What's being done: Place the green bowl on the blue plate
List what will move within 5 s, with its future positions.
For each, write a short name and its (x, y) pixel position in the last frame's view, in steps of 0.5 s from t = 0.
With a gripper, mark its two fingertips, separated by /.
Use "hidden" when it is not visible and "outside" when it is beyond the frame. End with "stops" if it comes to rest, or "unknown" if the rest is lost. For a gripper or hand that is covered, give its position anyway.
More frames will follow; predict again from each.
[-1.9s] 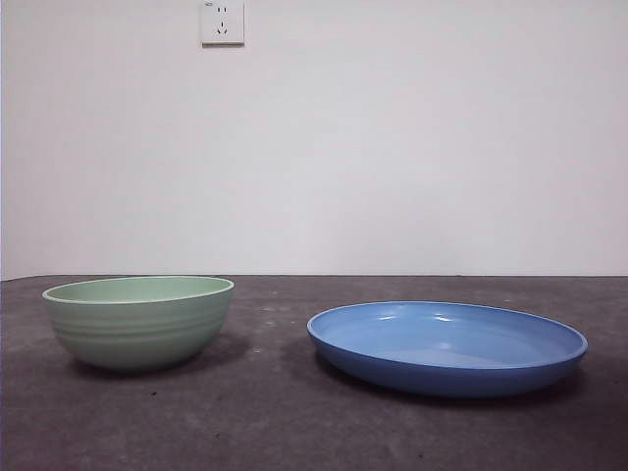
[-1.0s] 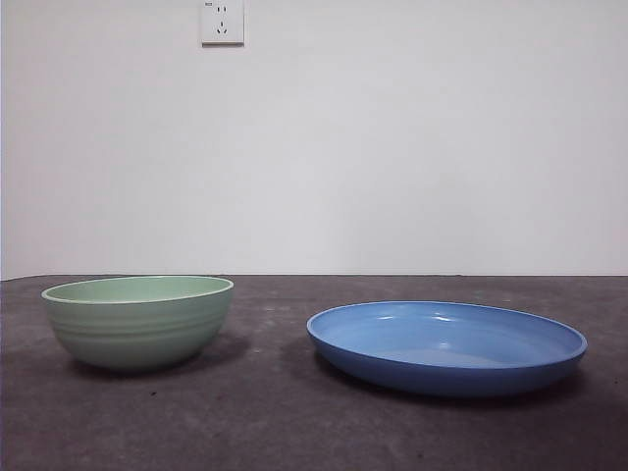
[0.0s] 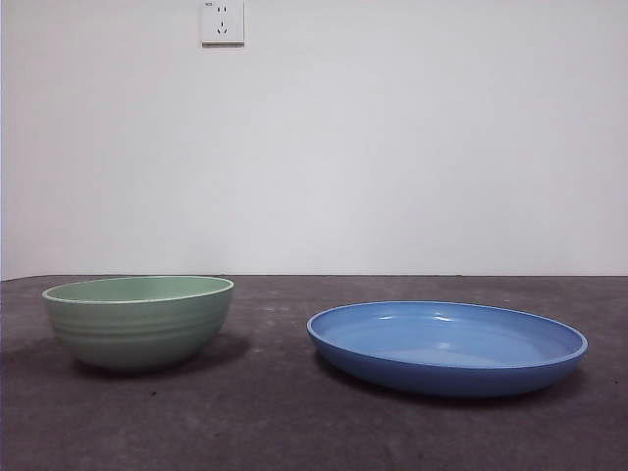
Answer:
green bowl: (138, 322) (138, 322) (138, 322) (138, 322) (138, 322) (138, 322) (138, 322) (139, 322) (146, 315) (165, 284) (259, 249)
left gripper: outside outside outside outside (9, 123)/(104, 46) (8, 241)/(115, 205) (32, 288)/(130, 273) (40, 320)/(114, 313) (69, 305)/(83, 304) (90, 267)/(101, 266) (185, 231)/(195, 229)

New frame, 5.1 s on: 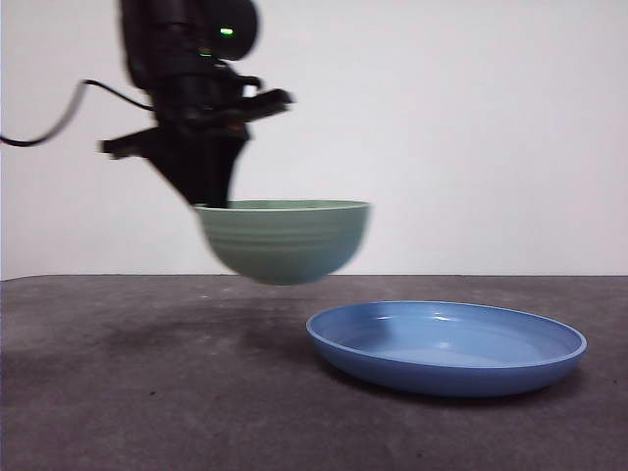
green bowl: (283, 241) (416, 257) (442, 299) (434, 306) (434, 314) stops
left gripper: (209, 224)/(219, 222) (337, 247)/(346, 245) (359, 288)/(367, 286) (348, 288)/(359, 285) (320, 240)/(389, 232) (289, 13)/(358, 0) outside outside outside outside outside
right gripper: outside outside outside outside outside outside outside outside outside (566, 38)/(626, 86) (556, 100)/(618, 148)

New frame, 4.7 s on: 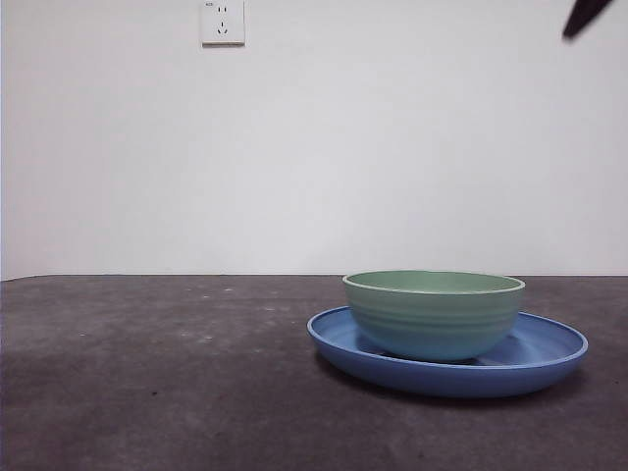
green bowl: (434, 314) (434, 314) (434, 314) (434, 314) (434, 314) (386, 288) (313, 271) (280, 301) (276, 317) stops
blue plate: (446, 349) (446, 349) (446, 349) (446, 349) (447, 351) (398, 323) (321, 305) (285, 337) (280, 353) stops
right gripper: (566, 38)/(626, 86) (546, 154)/(610, 203) (527, 267)/(594, 316) (524, 313)/(565, 339) (532, 335)/(550, 343) (491, 311)/(500, 313) (421, 293)/(430, 295) (383, 309)/(411, 321) (412, 190)/(456, 218) outside outside

